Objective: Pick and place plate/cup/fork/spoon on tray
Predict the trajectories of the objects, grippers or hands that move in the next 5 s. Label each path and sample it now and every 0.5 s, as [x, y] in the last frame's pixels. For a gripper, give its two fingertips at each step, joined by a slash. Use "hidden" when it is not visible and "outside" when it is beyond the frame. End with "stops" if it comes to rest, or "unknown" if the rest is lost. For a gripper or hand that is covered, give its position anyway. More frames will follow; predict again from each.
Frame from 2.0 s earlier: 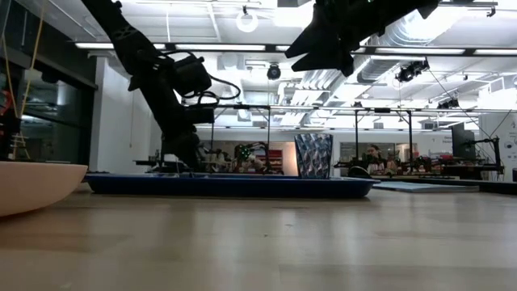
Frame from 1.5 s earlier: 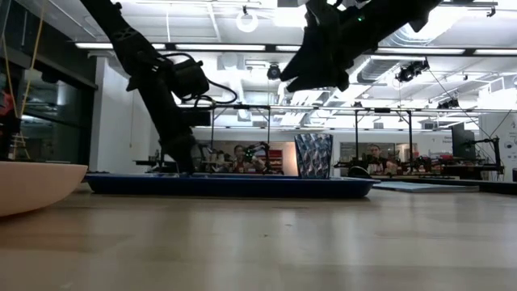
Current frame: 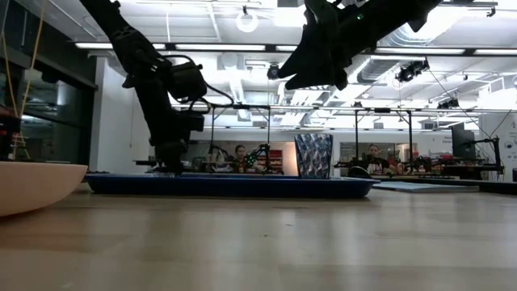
robot's left gripper: [177, 172]/[177, 172] [181, 167]/[181, 167] [164, 172]/[164, 172] [162, 173]/[162, 173] [168, 171]/[168, 171] [162, 168]/[162, 168] [168, 172]/[168, 172] [178, 170]/[178, 170] [199, 168]/[199, 168] [210, 169]/[210, 169] [198, 182]/[198, 182]

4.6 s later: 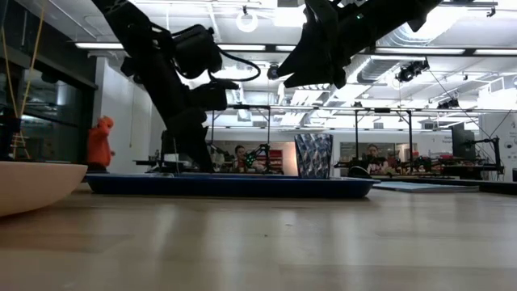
blue tray: [231, 186] [231, 186] [231, 186] [231, 186] [231, 186] [230, 186] [228, 186] [226, 186] [226, 186] [226, 186] [219, 186]
grey fork: hidden hidden hidden [234, 178] [234, 178] [234, 178] hidden [217, 178] [217, 178] hidden hidden
robot's left gripper: [209, 169]/[209, 169] [199, 182]/[199, 182] [193, 186]/[193, 186] [198, 181]/[198, 181] [248, 164]/[248, 164] [258, 177]/[258, 177] [233, 177]/[233, 177] [225, 169]/[225, 169] [228, 170]/[228, 170] [230, 178]/[230, 178] [218, 181]/[218, 181]

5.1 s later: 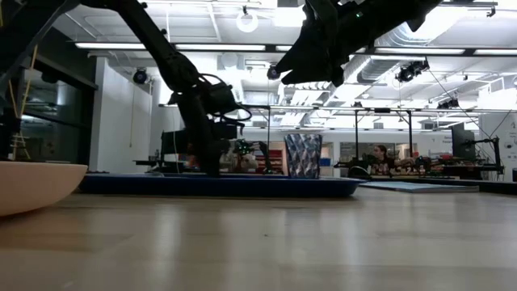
robot's left gripper: [215, 181]/[215, 181] [213, 170]/[213, 170] [213, 171]/[213, 171] [202, 174]/[202, 174] [190, 176]/[190, 176] [203, 173]/[203, 173] [193, 180]/[193, 180] [195, 169]/[195, 169] [187, 178]/[187, 178] [185, 179]/[185, 179] [173, 182]/[173, 182]

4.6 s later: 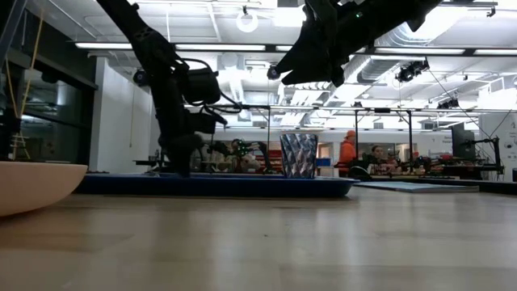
blue tray: [210, 186] [208, 186] [208, 186] [204, 186] [200, 186] [196, 187] [195, 187] [195, 187] [189, 187] stops
robot's left gripper: [182, 180]/[182, 180] [173, 182]/[173, 182] [178, 167]/[178, 167] [180, 183]/[180, 183] [170, 187]/[170, 187] [162, 176]/[162, 176] [167, 179]/[167, 179] [164, 185]/[164, 185] [159, 186]/[159, 186] [143, 161]/[143, 161] [57, 125]/[56, 125]

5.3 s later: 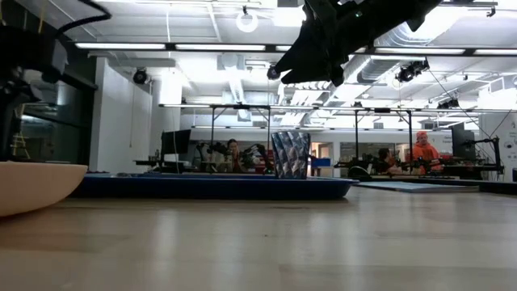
peach plate: [32, 187] [34, 186] [81, 160] [141, 127] [191, 113] [223, 125] [232, 142] [228, 152] [217, 170] [211, 171] [208, 173]
blue tray: [189, 187] [189, 187] [189, 187] [189, 187] [189, 187] [189, 187] [189, 187] [187, 187] [178, 188] stops
robot's left gripper: outside outside outside [71, 85]/[71, 85] [178, 69]/[178, 69] [198, 96]/[198, 96] [200, 125]/[200, 125] [197, 141]/[197, 141] [187, 166]/[188, 167] [183, 164]/[185, 166] [181, 146]/[186, 150]
robot's right gripper: [276, 71]/[282, 81] [276, 71]/[282, 81] [276, 71]/[282, 81] [275, 68]/[281, 78] [275, 68]/[280, 78] [276, 71]/[282, 80] [276, 62]/[281, 72] [280, 57]/[285, 68] stops

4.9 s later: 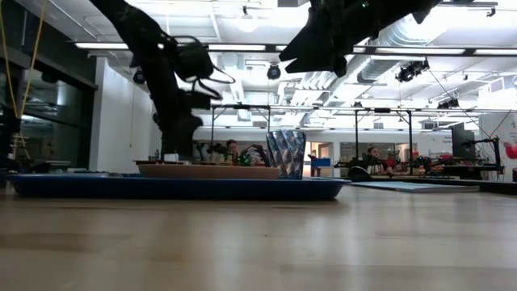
robot's left gripper: [184, 154]/[188, 158] [195, 98]/[200, 92] [177, 21]/[174, 14] [148, 41]/[148, 41] [139, 69]/[139, 69] [137, 65]/[137, 65] [137, 67]/[137, 67] [137, 67]/[137, 67] [136, 67]/[136, 67] [129, 53]/[129, 53] [129, 60]/[129, 60]
robot's right gripper: [281, 59]/[286, 69] [281, 60]/[286, 71] [281, 60]/[286, 70] [297, 52]/[301, 62] [345, 52]/[345, 52] [377, 61]/[378, 61] [408, 49]/[408, 49] [402, 76]/[402, 76] [402, 76]/[402, 76] [403, 72]/[403, 72] [403, 72]/[403, 72]

